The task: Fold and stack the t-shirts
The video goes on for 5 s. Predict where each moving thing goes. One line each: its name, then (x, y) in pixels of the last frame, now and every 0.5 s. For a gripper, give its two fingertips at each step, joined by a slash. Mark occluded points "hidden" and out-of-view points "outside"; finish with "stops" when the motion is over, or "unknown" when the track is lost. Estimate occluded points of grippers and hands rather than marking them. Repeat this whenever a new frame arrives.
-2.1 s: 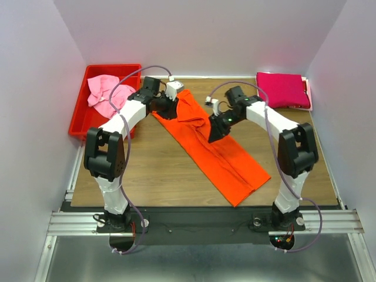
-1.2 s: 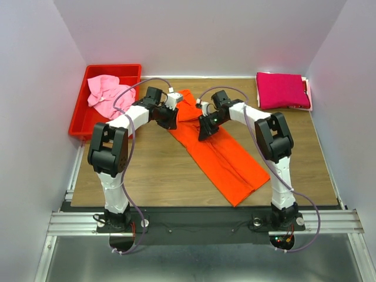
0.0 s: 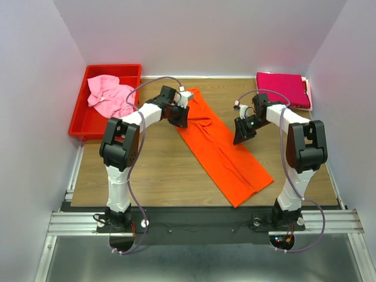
orange t-shirt: (221, 149) (217, 147) (206, 142) (200, 139) (199, 133) (197, 127) stops
robot's left gripper: (184, 125)/(187, 126) (189, 116)/(190, 116) (179, 105)/(182, 106) (185, 110)/(187, 111) (184, 113)/(186, 114) (180, 104)/(189, 106) (162, 62)/(178, 76) (174, 152)/(175, 167) (177, 173)/(175, 184) stops
robot's right gripper: (233, 144)/(235, 143) (229, 160)/(230, 160) (211, 139)/(213, 138) (207, 114)/(209, 114) (208, 113)/(210, 112) (207, 103)/(214, 101) (222, 85)/(235, 71) (222, 169)/(225, 151) (219, 179)/(220, 167) (217, 179)/(217, 169) (219, 181)/(219, 171)

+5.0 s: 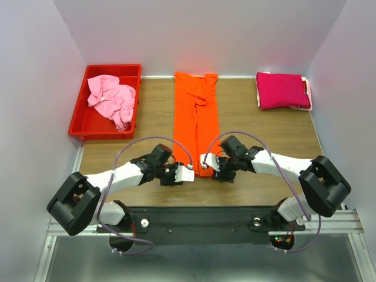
robot's left gripper: (178, 174)/(177, 182) (178, 175)/(178, 183) (179, 176)/(179, 176) (176, 174)/(176, 178) (176, 174)/(176, 181) (177, 176)/(177, 176) (178, 172)/(178, 172) (180, 176)/(180, 176) (179, 148)/(179, 148) (179, 121)/(179, 121) (177, 120)/(177, 120)
robot's right gripper: (219, 181)/(219, 171) (215, 179)/(214, 170) (213, 173)/(213, 172) (216, 176)/(216, 169) (218, 180)/(218, 170) (216, 174)/(216, 174) (222, 171)/(222, 171) (223, 175)/(223, 175) (222, 148)/(222, 148) (218, 127)/(218, 127) (216, 121)/(216, 119)

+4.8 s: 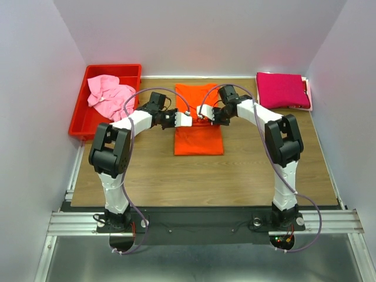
orange t-shirt: (198, 120) (198, 118) (197, 118) (197, 118) (197, 117) (197, 119) (201, 134) (204, 149) (204, 140) (202, 158) (200, 173)
robot's left gripper: (177, 122)/(177, 122) (175, 113)/(175, 120) (175, 133)/(176, 139) (178, 147)/(178, 154) (179, 149)/(179, 149) (180, 146)/(180, 146) (175, 178)/(175, 178) (180, 155)/(180, 155) (182, 130)/(182, 130) (179, 152)/(179, 152) (178, 157)/(177, 165)
robot's right gripper: (216, 124)/(216, 124) (217, 123)/(218, 107) (218, 143)/(218, 135) (217, 154)/(216, 148) (217, 148)/(217, 148) (221, 143)/(221, 143) (225, 178)/(225, 178) (226, 153)/(226, 153) (222, 131)/(222, 131) (219, 148)/(219, 148) (215, 153)/(216, 149)

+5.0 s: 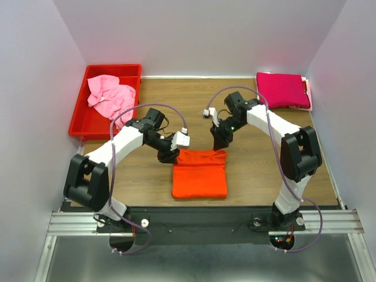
orange t-shirt: (200, 175) (200, 175) (200, 173) (200, 171) (200, 169) (199, 167) (198, 165) (199, 162) (199, 162) (199, 160) (200, 151)
robot's left gripper: (179, 156)/(178, 164) (197, 157)/(196, 165) (199, 165)/(199, 166) (201, 155)/(201, 155) (200, 148)/(200, 148) (198, 147)/(198, 147) (198, 144)/(198, 144) (196, 131)/(196, 138) (182, 126)/(185, 134) (183, 141)/(183, 142) (178, 122)/(180, 125)
robot's right gripper: (213, 151)/(214, 147) (200, 148)/(202, 147) (199, 155)/(200, 155) (199, 157)/(199, 157) (198, 158)/(199, 158) (198, 158)/(199, 158) (199, 152)/(201, 151) (209, 129)/(214, 126) (215, 140)/(220, 138) (218, 143)/(218, 143) (215, 126)/(223, 123)

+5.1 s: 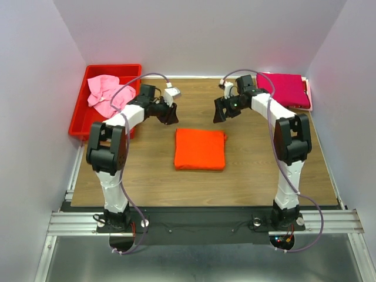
orange t-shirt: (200, 149) (200, 147) (201, 142) (202, 139) (202, 139) (202, 140) (204, 138) (206, 136) (207, 132) stops
robot's left gripper: (176, 118)/(179, 122) (188, 133)/(194, 137) (183, 131)/(190, 131) (191, 138)/(196, 138) (184, 143)/(189, 141) (196, 153)/(200, 152) (183, 153)/(187, 151) (191, 142)/(194, 143) (191, 148)/(194, 148) (201, 123)/(206, 131) (222, 144)/(222, 150)
robot's right gripper: (214, 122)/(224, 118) (205, 131)/(212, 134) (206, 126)/(213, 128) (201, 137)/(208, 139) (205, 140)/(212, 143) (200, 149)/(207, 154) (206, 152)/(212, 156) (211, 155)/(217, 158) (219, 146)/(226, 150) (233, 131)/(243, 133) (238, 129)/(249, 137)

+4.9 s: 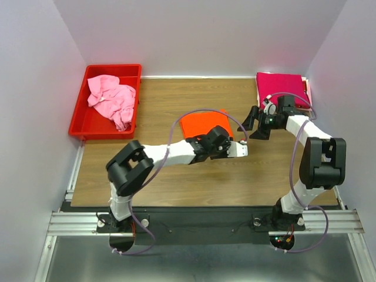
orange t-shirt: (207, 132) (206, 130) (205, 127) (208, 129) (211, 130) (217, 126) (230, 111) (249, 94) (261, 84) (268, 73) (274, 80)
robot's left gripper: (221, 144)/(222, 151) (220, 146)/(220, 146) (219, 138)/(219, 138) (222, 137)/(222, 137) (224, 137)/(224, 137) (214, 137)/(215, 144) (189, 126)/(197, 143) (184, 131)/(192, 147) stops
robot's right gripper: (238, 130)/(249, 137) (238, 127)/(248, 136) (233, 131)/(240, 142) (222, 124)/(226, 135) (223, 116)/(226, 124) (226, 121)/(226, 121) (241, 91)/(241, 91) (258, 75)/(258, 75) (261, 66)/(261, 66) (271, 56)/(271, 56) (280, 63)/(280, 63)

